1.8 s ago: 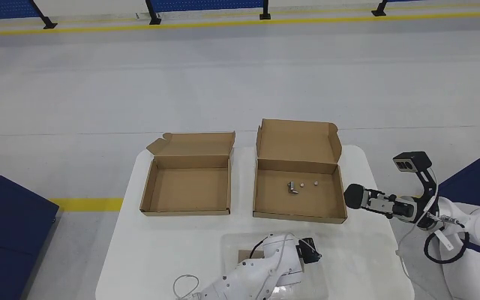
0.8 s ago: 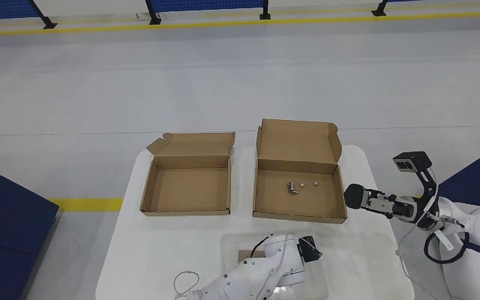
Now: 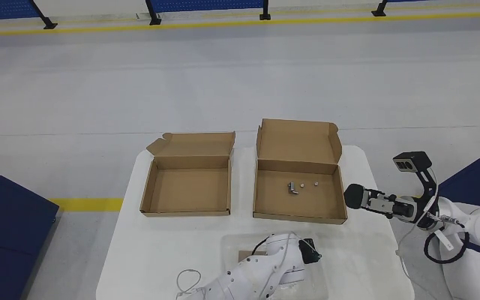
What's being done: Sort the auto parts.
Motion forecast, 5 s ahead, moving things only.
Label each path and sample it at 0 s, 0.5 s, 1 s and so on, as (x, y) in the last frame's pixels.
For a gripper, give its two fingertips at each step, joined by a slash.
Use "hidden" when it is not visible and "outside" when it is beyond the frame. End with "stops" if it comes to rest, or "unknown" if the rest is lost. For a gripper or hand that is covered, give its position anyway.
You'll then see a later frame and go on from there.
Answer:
silver metal ring: hidden hidden hidden hidden hidden hidden hidden hidden (274, 239) (275, 230) (270, 221)
robot's left gripper: (272, 255)/(276, 273) (273, 258)/(275, 267) (276, 261)/(277, 262) (275, 262)/(276, 263) (274, 260)/(276, 267) (275, 261)/(276, 262) (278, 249)/(278, 250) (274, 237)/(275, 238) (273, 234)/(274, 235) (275, 224)/(276, 226) (272, 216)/(272, 217)

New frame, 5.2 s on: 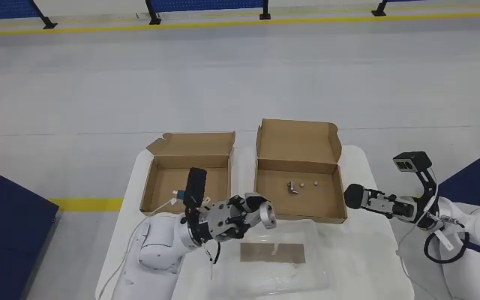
silver metal ring: (268, 215) (257, 208) (243, 209) (213, 203) (202, 198) (213, 200) (204, 200) (209, 205) (211, 204) (216, 191) (232, 177)
robot's left gripper: (272, 205)/(272, 206) (264, 195)/(264, 197) (248, 190)/(247, 194) (227, 187)/(225, 190) (203, 176)/(201, 179) (250, 188)/(249, 190) (203, 177)/(201, 180) (237, 191)/(236, 194) (221, 183)/(219, 186) (221, 177)/(219, 180) (250, 154)/(248, 157)

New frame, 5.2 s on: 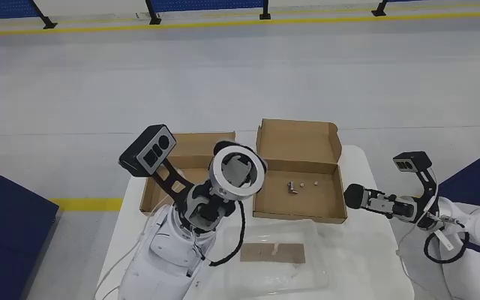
silver metal ring: (238, 172) (241, 169) (236, 170) (233, 161) (220, 150) (205, 156) (199, 168) (198, 173) (201, 178) (204, 183) (204, 187)
robot's left gripper: (251, 153)/(250, 156) (253, 151)/(252, 154) (238, 160)/(239, 161) (234, 157)/(234, 157) (215, 146)/(216, 145) (197, 159)/(198, 159) (196, 170)/(197, 170) (193, 173)/(194, 172) (193, 181)/(194, 181) (198, 188)/(199, 188) (200, 191)/(201, 190)

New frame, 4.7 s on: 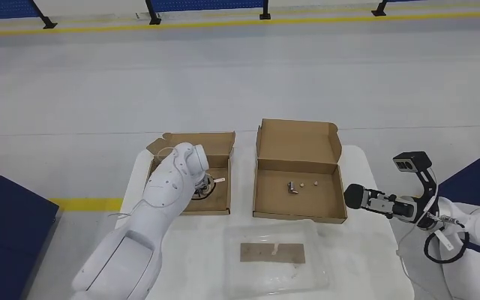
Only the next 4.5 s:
robot's left gripper: (200, 190)/(201, 189) (200, 191)/(201, 191) (198, 191)/(199, 191) (193, 194)/(205, 188) (186, 185)/(217, 168) (201, 174)/(231, 156) (202, 174)/(232, 156) (227, 177)/(238, 152) (236, 214)/(241, 194) (238, 221)/(240, 207)

